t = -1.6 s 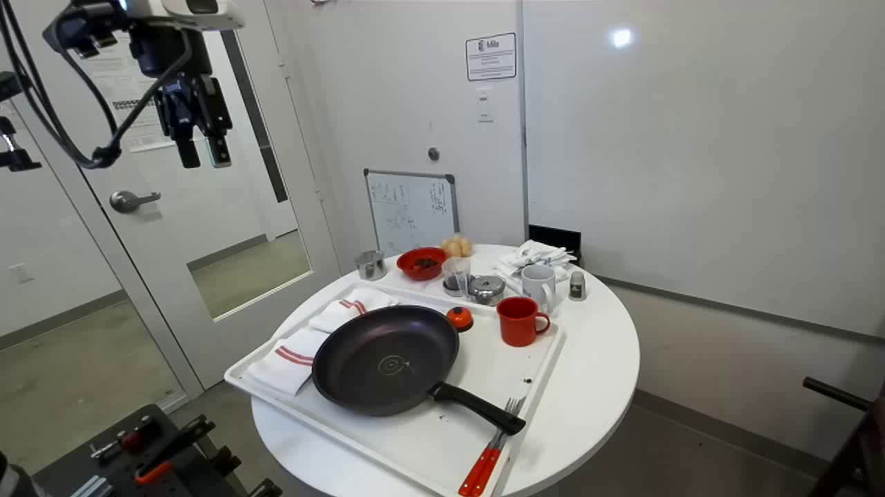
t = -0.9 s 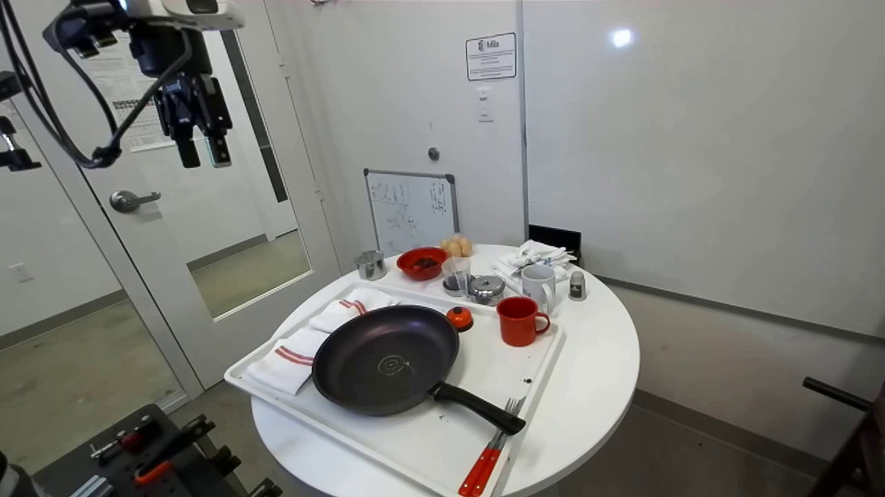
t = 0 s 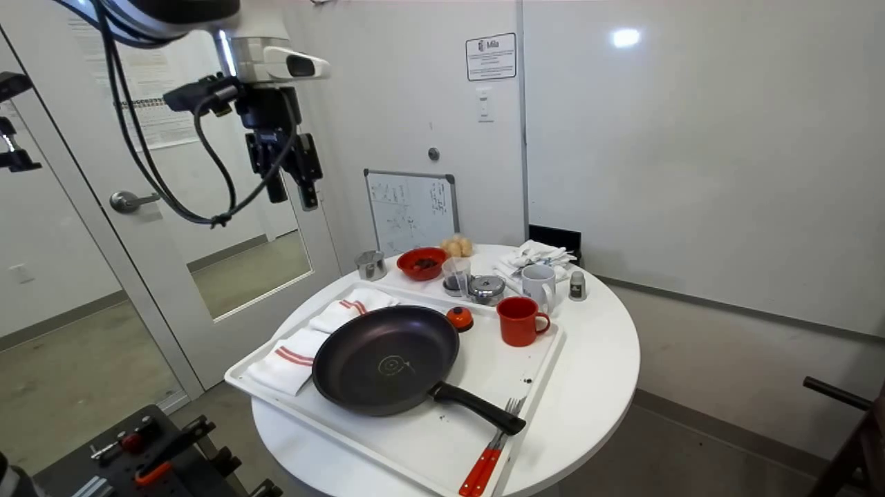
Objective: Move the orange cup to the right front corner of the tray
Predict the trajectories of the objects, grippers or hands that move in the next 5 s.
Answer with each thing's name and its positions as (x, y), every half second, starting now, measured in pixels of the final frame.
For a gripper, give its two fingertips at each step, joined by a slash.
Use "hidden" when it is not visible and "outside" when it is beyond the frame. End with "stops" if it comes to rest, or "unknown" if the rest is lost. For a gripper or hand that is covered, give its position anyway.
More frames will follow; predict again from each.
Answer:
gripper: (315, 210)/(284, 204) (366, 246)/(337, 233) (391, 244)/(368, 222) (435, 257)/(415, 233) (464, 279)/(447, 254) (471, 285)/(454, 260) (478, 294)/(464, 268) (514, 309)/(506, 284) (527, 312)/(520, 289) (521, 329)/(516, 307) (524, 346)/(520, 325)

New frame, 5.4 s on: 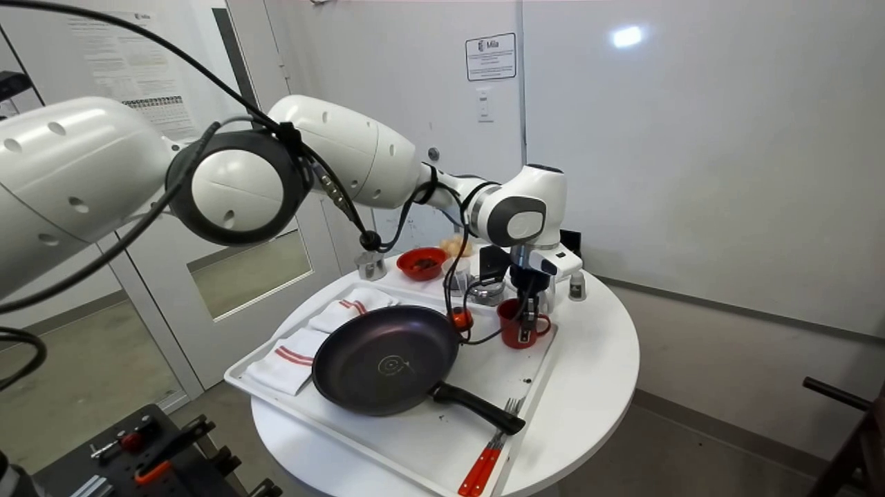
orange-red cup: (520, 323) (525, 324) (535, 318) (537, 320) (539, 322) (537, 327) (517, 342) (497, 347) (467, 340) (437, 337) (433, 338)
gripper: (525, 344)/(523, 334) (525, 339)/(525, 337) (537, 331)/(537, 329) (549, 322)/(548, 321) (552, 324)/(551, 322) (542, 342)/(541, 340) (522, 359)/(521, 356) (500, 367)/(499, 364) (468, 359)/(468, 356) (434, 353)/(434, 350) (430, 353)/(429, 351)

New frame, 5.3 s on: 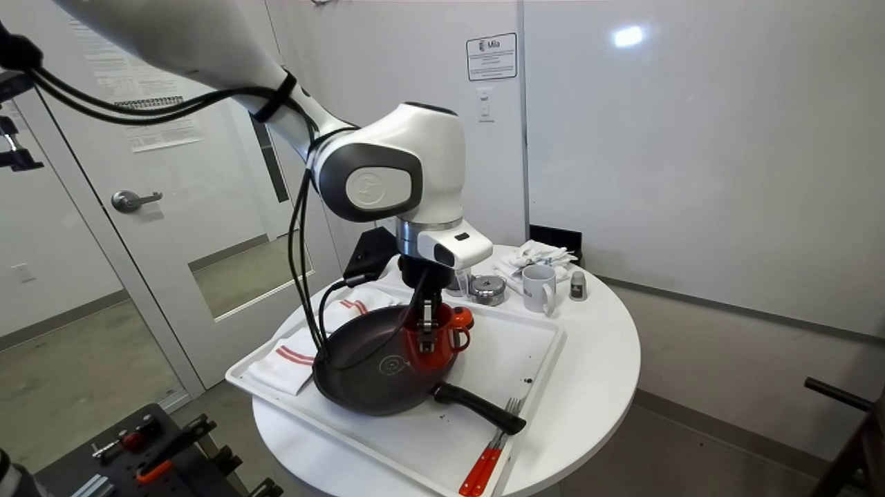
orange-red cup: (431, 338) (427, 347) (421, 368) (416, 393) (415, 416) (428, 424) (435, 429) stops
gripper: (429, 353)/(429, 351) (425, 362)/(425, 360) (415, 390)/(416, 387) (410, 414)/(411, 411) (406, 439)/(407, 436) (420, 446)/(421, 443) (427, 451)/(428, 448) (429, 454)/(430, 451) (425, 464)/(433, 440) (421, 470)/(437, 424) (423, 470)/(438, 424)

